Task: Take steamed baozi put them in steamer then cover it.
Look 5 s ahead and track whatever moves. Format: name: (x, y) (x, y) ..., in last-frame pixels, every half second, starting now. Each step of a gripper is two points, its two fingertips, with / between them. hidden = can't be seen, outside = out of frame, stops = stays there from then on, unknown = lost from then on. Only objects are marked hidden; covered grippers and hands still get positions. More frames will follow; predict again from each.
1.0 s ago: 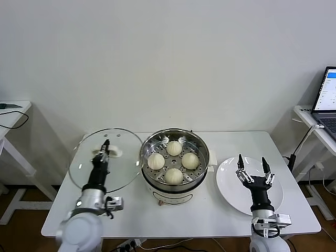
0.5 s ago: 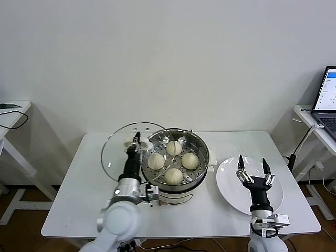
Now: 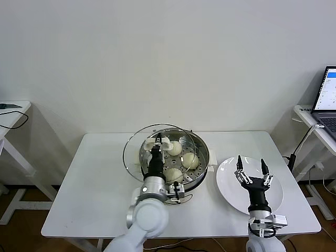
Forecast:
glass lid with white handle: (159, 154) (167, 152) (170, 152) (172, 153) (173, 156) stops
robot's left gripper: (159, 133)/(159, 135) (168, 131)/(168, 134) (173, 132)/(173, 134) (174, 133)/(174, 136) (176, 136)/(176, 138) (175, 137)/(175, 139) (176, 135)/(176, 143) (166, 139)/(166, 152) (140, 139)/(147, 154) (85, 141)/(109, 151) (63, 151)/(93, 155)
robot's right gripper: (265, 161)/(243, 157) (262, 162)/(240, 158) (261, 163)/(239, 159) (259, 163)/(237, 159) (257, 163)/(235, 160) (256, 163)/(234, 160) (256, 163)/(235, 160) (255, 162)/(234, 160) (255, 162)/(234, 159) (257, 157)/(235, 155) (256, 154)/(234, 152)

